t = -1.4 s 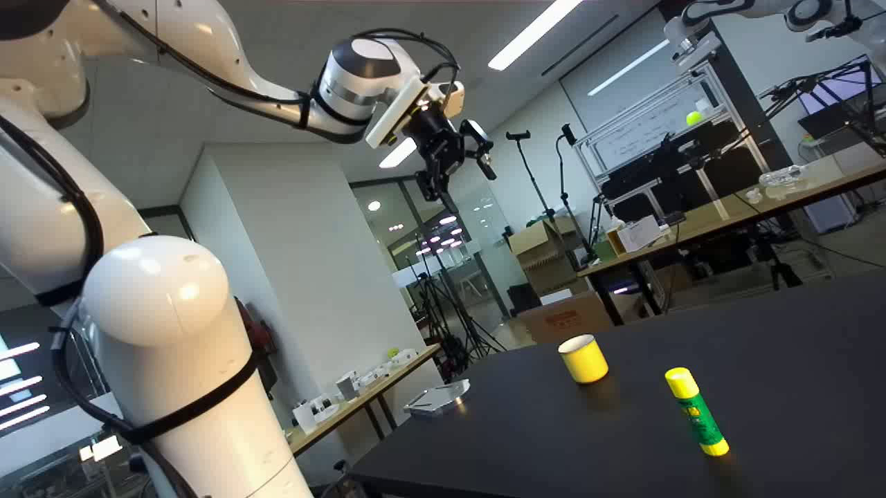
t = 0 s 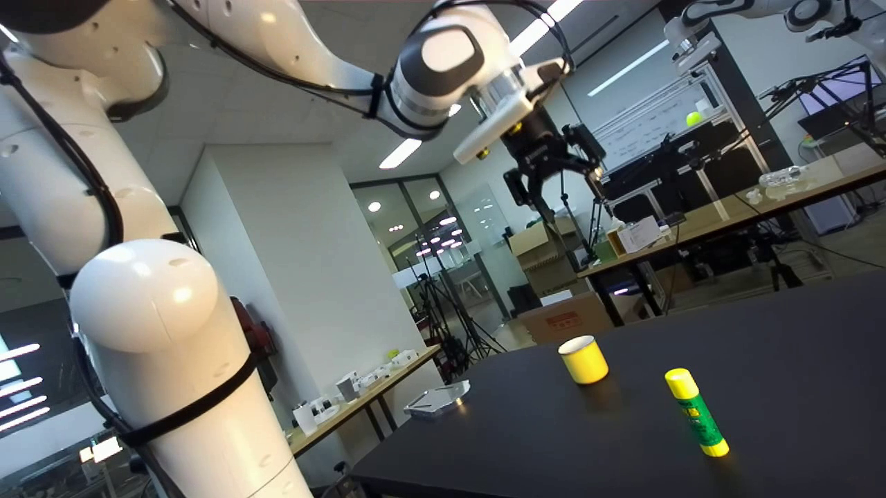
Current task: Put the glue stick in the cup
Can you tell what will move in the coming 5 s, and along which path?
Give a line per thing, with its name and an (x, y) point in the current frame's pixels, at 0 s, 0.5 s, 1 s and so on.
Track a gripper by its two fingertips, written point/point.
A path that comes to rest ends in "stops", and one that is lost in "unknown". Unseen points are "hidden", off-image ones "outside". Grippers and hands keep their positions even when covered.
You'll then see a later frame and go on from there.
green and yellow glue stick: (696, 412) (696, 412) (696, 412) (696, 412) (696, 412) (705, 410) (678, 317) (603, 232) (534, 232) (541, 248) (549, 264)
gripper: (601, 194)/(553, 217) (644, 289)/(594, 297) (689, 341)/(632, 341) (707, 373)/(646, 370) (733, 407)/(666, 400) (729, 412)/(695, 407) (698, 306)/(677, 307) (606, 213)/(592, 220) (535, 224)/(524, 230) (540, 223)/(529, 229) (555, 246)/(544, 252)

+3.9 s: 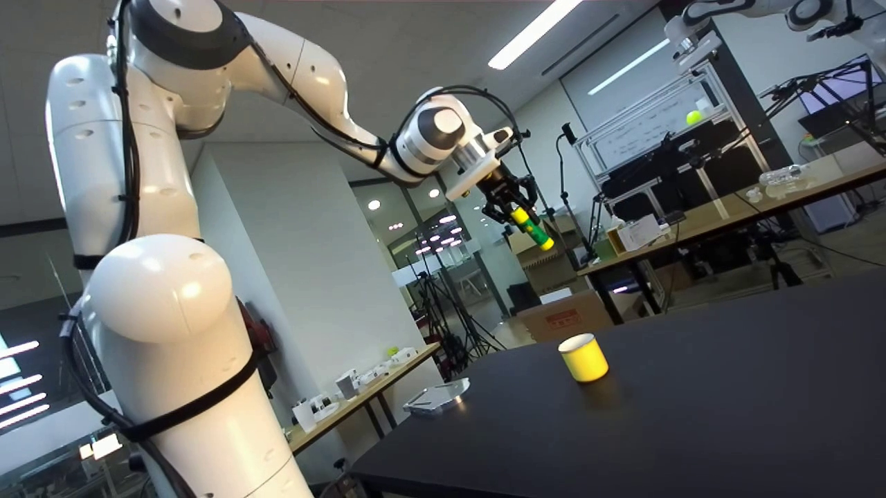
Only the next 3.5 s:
green and yellow glue stick: (532, 228) (539, 244) (547, 259) (554, 276) (564, 302) (573, 329) (580, 347) (584, 352)
gripper: (539, 223)/(528, 229) (540, 222)/(528, 229) (551, 237)/(539, 243) (559, 272)/(548, 277) (568, 299)/(556, 303) (578, 323)/(566, 326) (586, 342)/(573, 345) (586, 311)/(558, 319)

